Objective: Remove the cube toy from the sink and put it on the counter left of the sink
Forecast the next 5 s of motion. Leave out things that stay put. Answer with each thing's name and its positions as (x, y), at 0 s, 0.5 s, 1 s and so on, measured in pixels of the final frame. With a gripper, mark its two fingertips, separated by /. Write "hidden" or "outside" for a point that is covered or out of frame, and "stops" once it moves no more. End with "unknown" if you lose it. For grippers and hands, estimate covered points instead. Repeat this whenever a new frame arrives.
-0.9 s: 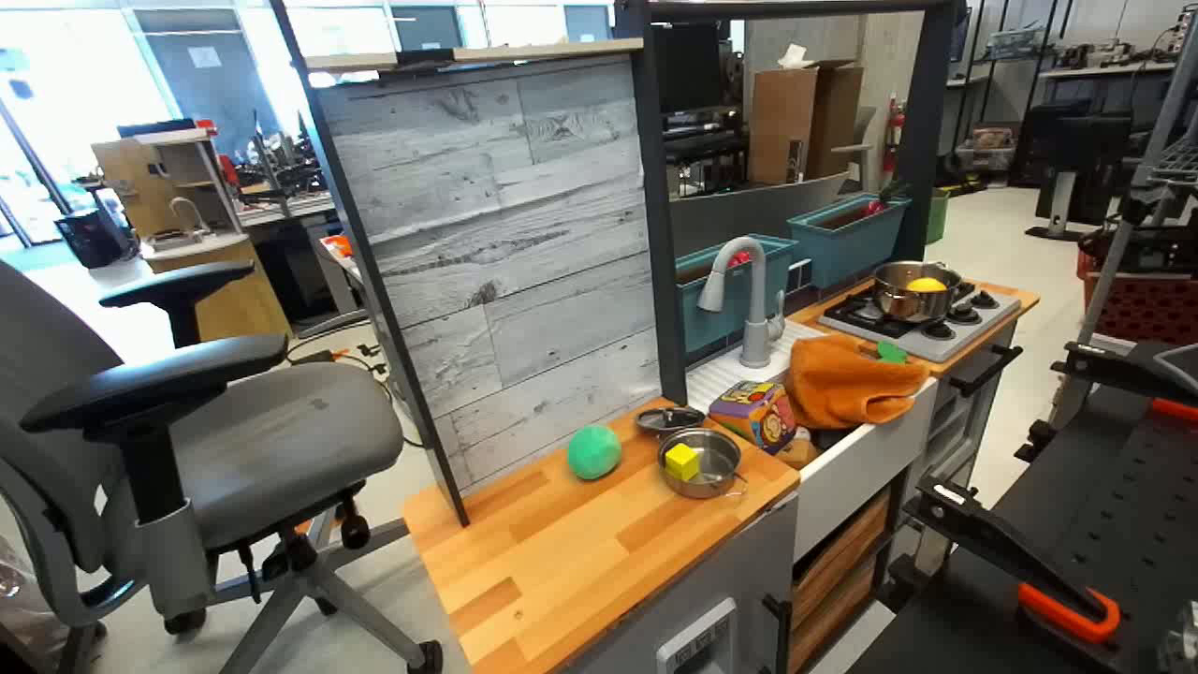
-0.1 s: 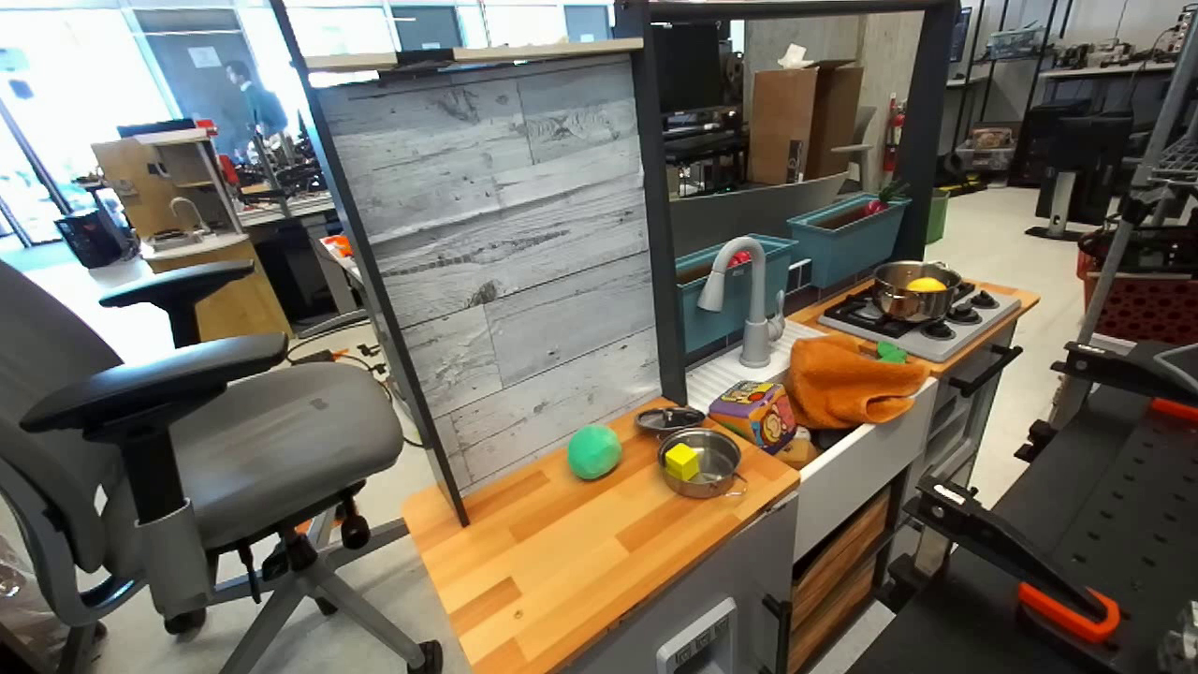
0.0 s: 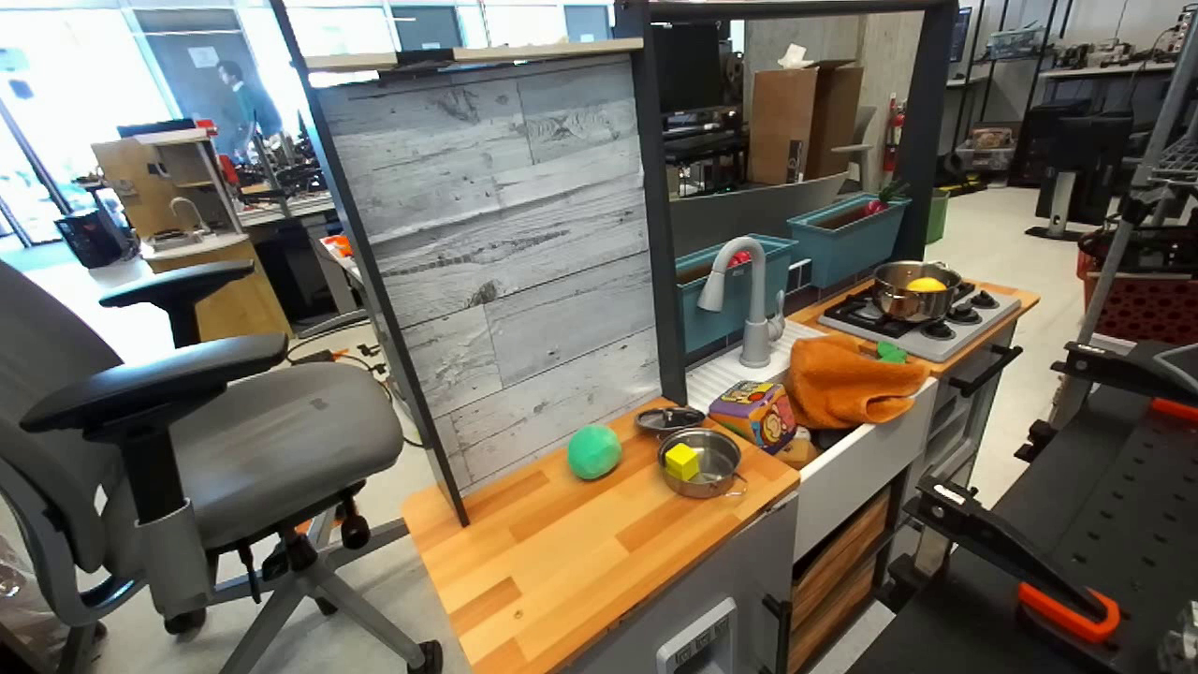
gripper: outside outside outside (873, 129)/(821, 126) (842, 227)/(785, 234) (815, 312)/(756, 316) (774, 336)/(717, 334) (784, 376)/(724, 373) (786, 384)/(726, 378) (790, 403)/(730, 402) (775, 408)/(732, 409)

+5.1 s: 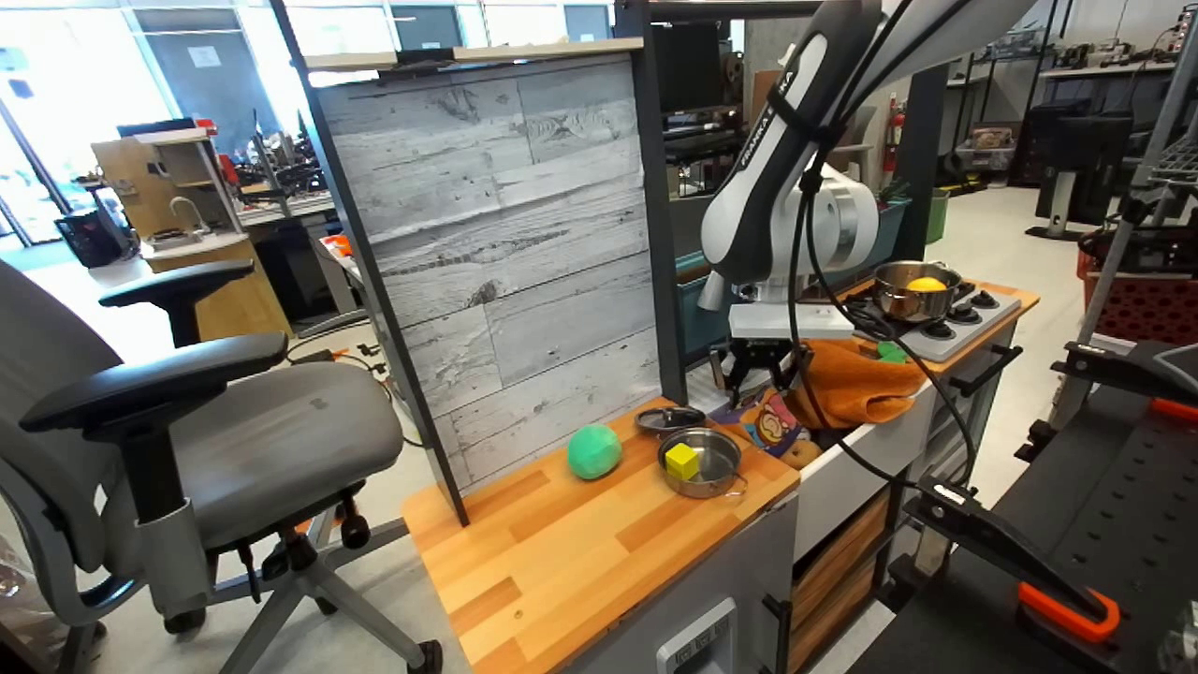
colorful fabric cube toy: (758, 425) (764, 417) (801, 354) (755, 322) (697, 349) (667, 410) (661, 459) (626, 475) (615, 481) (622, 489) (622, 493)
gripper: (770, 409)/(735, 410) (767, 407)/(752, 407) (804, 339)/(790, 339) (773, 280)/(760, 280) (684, 320)/(671, 321) (657, 376)/(646, 382) (653, 430)/(646, 439) (618, 450)/(613, 460) (610, 450)/(599, 473) (622, 429)/(602, 482) (625, 430)/(601, 485)

